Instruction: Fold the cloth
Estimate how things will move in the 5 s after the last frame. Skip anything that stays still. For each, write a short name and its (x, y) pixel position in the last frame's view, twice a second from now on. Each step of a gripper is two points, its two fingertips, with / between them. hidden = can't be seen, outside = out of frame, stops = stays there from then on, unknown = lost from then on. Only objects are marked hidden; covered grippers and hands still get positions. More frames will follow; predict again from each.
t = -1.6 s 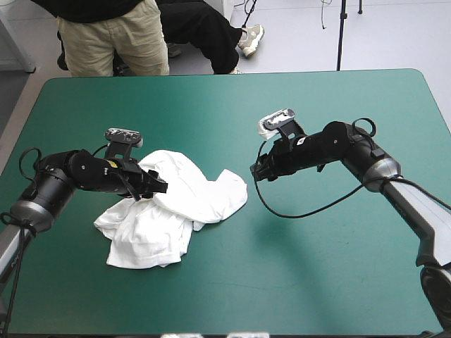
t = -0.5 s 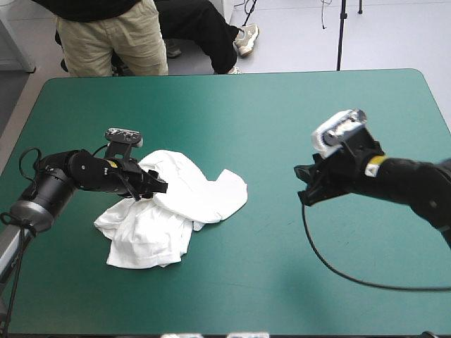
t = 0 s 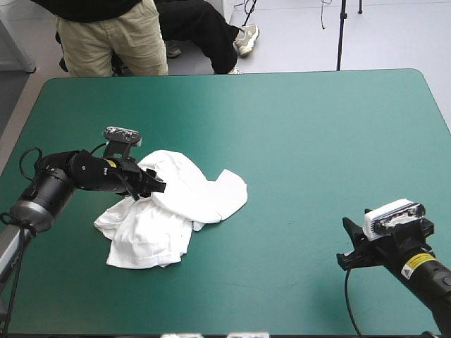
white t-shirt: (168, 209) (171, 207) (174, 206) (214, 210) (257, 218) stops
left gripper: (149, 196)/(156, 173) (156, 196)/(162, 181) (164, 196)/(170, 189) (204, 199)/(210, 194) (247, 206)/(253, 201) (225, 207)/(240, 190) (200, 213)/(214, 194) (183, 229)/(196, 211) (185, 230)/(194, 219) (189, 230)/(193, 226) (189, 230)/(193, 226)
right gripper: (357, 245)/(345, 220) (356, 246)/(344, 221) (356, 247)/(343, 222) (359, 245)/(347, 220) (362, 244)/(351, 218) (362, 244)/(351, 218) (362, 244)/(351, 218) (362, 244)/(351, 218) (362, 243)/(351, 217) (359, 243)/(348, 218) (333, 249)/(327, 228)

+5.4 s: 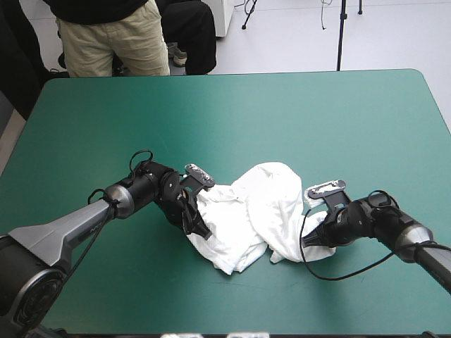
white t-shirt: (260, 220) (257, 214) (245, 175) (203, 138) (216, 158) (229, 178) (232, 187) (230, 193) stops
left gripper: (189, 230)/(193, 226) (180, 220)/(184, 216) (149, 128)/(153, 122) (84, 33)/(88, 25) (99, 39)/(102, 33) (113, 44)/(116, 40) (128, 65)/(132, 61) (144, 89)/(149, 85) (154, 94)/(164, 77) (139, 98)/(146, 76) (131, 162)/(137, 142)
right gripper: (318, 242)/(316, 235) (321, 221)/(319, 216) (343, 125)/(341, 119) (388, 49)/(392, 42) (379, 45)/(381, 39) (369, 41)/(371, 35) (342, 58)/(342, 53) (313, 80)/(311, 73) (331, 83)/(325, 63) (347, 136)/(338, 111) (335, 230)/(325, 205)

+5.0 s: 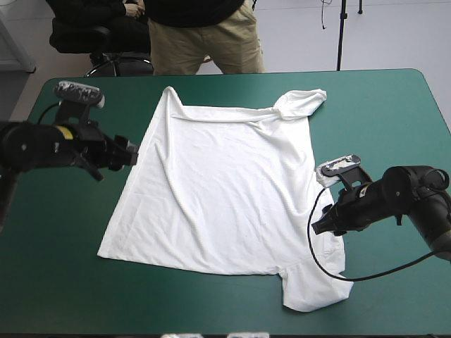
white t-shirt: (230, 195) (230, 195) (238, 193) (271, 187) (307, 179) (321, 173) stops
left gripper: (131, 165)/(137, 146) (126, 224)/(131, 205) (123, 224)/(129, 205) (119, 222)/(125, 200) (114, 224)/(121, 202) (113, 223)/(119, 201) (116, 214)/(122, 192) (118, 211)/(124, 190) (120, 210)/(126, 190) (128, 196)/(135, 177) (143, 173)/(150, 155)
right gripper: (335, 234)/(324, 210) (318, 247)/(307, 224) (333, 240)/(328, 232) (379, 199)/(376, 194) (414, 151)/(411, 146) (415, 126)/(412, 117) (402, 114)/(400, 94) (379, 172)/(373, 150) (354, 252)/(343, 229) (342, 286)/(331, 266) (342, 283)/(334, 271)

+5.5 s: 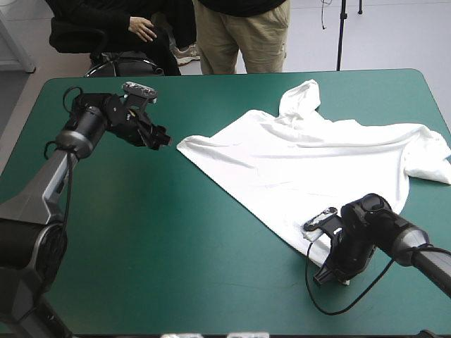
white t-shirt: (321, 173) (321, 173) (321, 173) (319, 168) (308, 140) (291, 130) (273, 149) (254, 168) (227, 61) (224, 92) (229, 133)
left gripper: (158, 149)/(166, 131) (169, 149)/(175, 137) (179, 150)/(184, 143) (181, 147)/(186, 144) (166, 106)/(170, 101) (147, 60)/(151, 54) (129, 32)/(134, 29) (111, 5)/(116, 3) outside (125, 97)/(128, 93) (114, 166)/(118, 162)
right gripper: (342, 280)/(338, 275) (342, 280)/(338, 275) (342, 280)/(338, 275) (330, 260)/(326, 256) (322, 166)/(320, 160) (334, 85)/(333, 80) (344, 47)/(345, 42) (353, 8)/(357, 4) outside (312, 80)/(310, 75) (330, 160)/(328, 155)

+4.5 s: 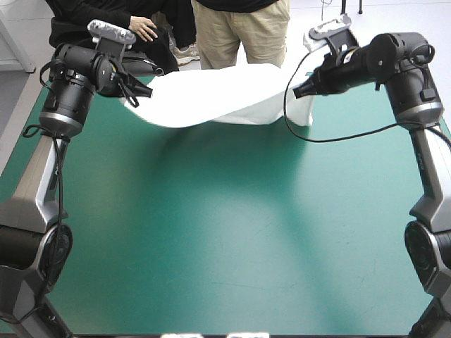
white t-shirt: (224, 96) (229, 137) (234, 179) (235, 194) (234, 200) stops
left gripper: (125, 97)/(128, 93) (113, 174)/(116, 169) (101, 251)/(105, 245) (104, 281)/(109, 268) (112, 267)/(118, 248) (125, 205)/(131, 185) (141, 168)/(145, 149) (150, 167)/(153, 150) (147, 162)/(149, 158) stops
right gripper: (312, 80)/(310, 75) (332, 169)/(330, 164) (351, 259)/(349, 253) (356, 286)/(353, 270) (355, 273)/(351, 250) (348, 234)/(343, 214) (341, 218)/(337, 198) (338, 211)/(335, 192) (340, 193)/(336, 172) (327, 163)/(322, 143) (324, 161)/(321, 151)

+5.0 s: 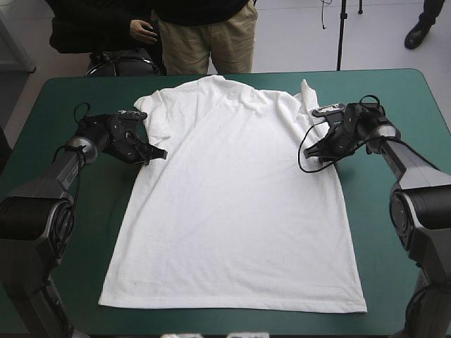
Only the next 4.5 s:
white t-shirt: (234, 201) (235, 199) (239, 169) (233, 115) (227, 41) (231, 69) (235, 100) (239, 132) (240, 165) (242, 188)
left gripper: (147, 162)/(149, 158) (148, 156)/(151, 152) (118, 95)/(121, 89) (85, 34)/(88, 28) (86, 7)/(90, 4) (102, 56)/(106, 53) (118, 108)/(122, 104) (135, 160)/(137, 155) (128, 207)/(131, 202) (120, 230)/(123, 225)
right gripper: (324, 161)/(321, 151) (327, 159)/(325, 153) (354, 102)/(352, 97) (386, 51)/(384, 45) (366, 8)/(370, 5) (359, 56)/(361, 52) (352, 107)/(353, 102) (346, 158)/(344, 153) (350, 211)/(348, 205) (354, 249)/(352, 241)

